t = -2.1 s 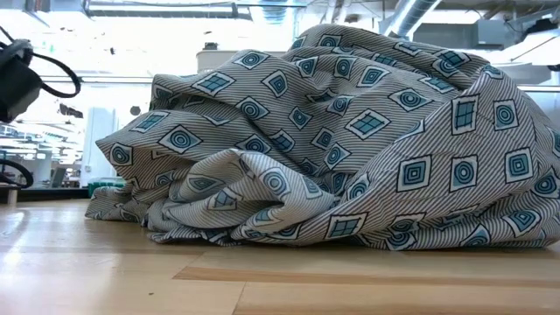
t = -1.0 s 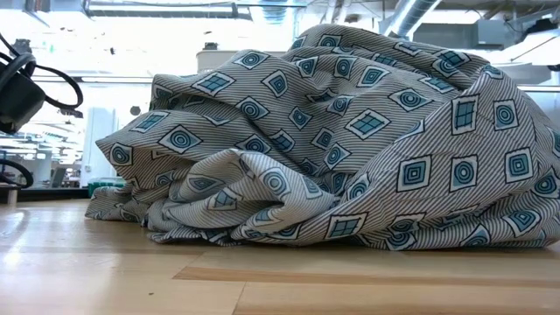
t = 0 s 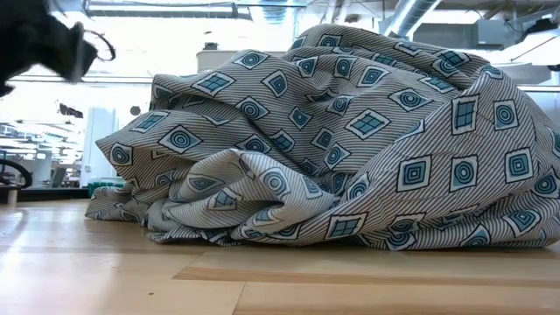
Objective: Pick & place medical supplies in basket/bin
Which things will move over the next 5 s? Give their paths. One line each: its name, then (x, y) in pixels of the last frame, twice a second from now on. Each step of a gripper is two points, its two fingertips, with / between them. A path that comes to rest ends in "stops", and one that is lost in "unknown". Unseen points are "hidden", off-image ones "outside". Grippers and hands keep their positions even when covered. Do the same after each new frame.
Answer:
robot's left gripper: outside (104, 106)/(122, 97) (149, 105)/(166, 100) (183, 144)/(197, 141) (180, 153)/(196, 150) (179, 161)/(196, 157) (185, 129)/(204, 121) (192, 73)/(201, 52) outside outside outside

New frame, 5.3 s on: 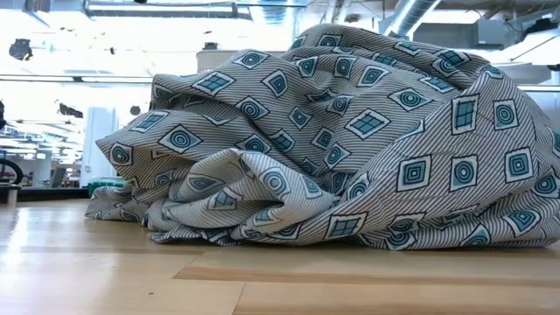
striped hospital gown with teal pattern: (337, 151) (337, 152) (331, 164) (298, 140) (265, 116) (232, 92) (264, 60) (296, 28) (308, 42) (303, 86) (300, 118)
robot's right gripper: outside (339, 5)/(365, 66) (296, 189)/(331, 183) (296, 226)/(320, 216) (286, 110)/(292, 114) outside outside outside outside (290, 9)/(293, 11) (288, 71)/(291, 72)

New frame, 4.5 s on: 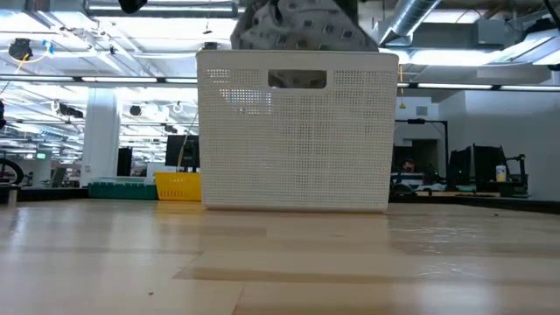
striped hospital gown with teal pattern: (303, 86) (300, 118) (298, 130) (297, 139) (296, 145) stops
robot's left gripper: outside outside outside outside outside outside outside outside (126, 39)/(125, 38) (134, 71)/(133, 71) (136, 92)/(135, 92)
robot's right gripper: (290, 9)/(293, 11) (288, 71)/(291, 72) (286, 96)/(289, 97) (283, 96)/(298, 103) (266, 75)/(294, 92) (291, 2)/(316, 21) outside/(360, 3) outside outside outside outside

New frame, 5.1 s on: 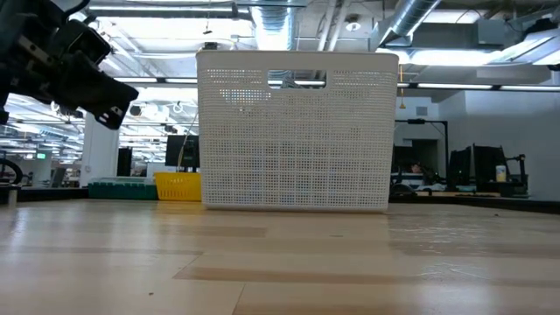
robot's right gripper: outside outside outside/(384, 2) (455, 24)/(420, 58) (461, 62)/(431, 87) (449, 72)/(426, 93) stops

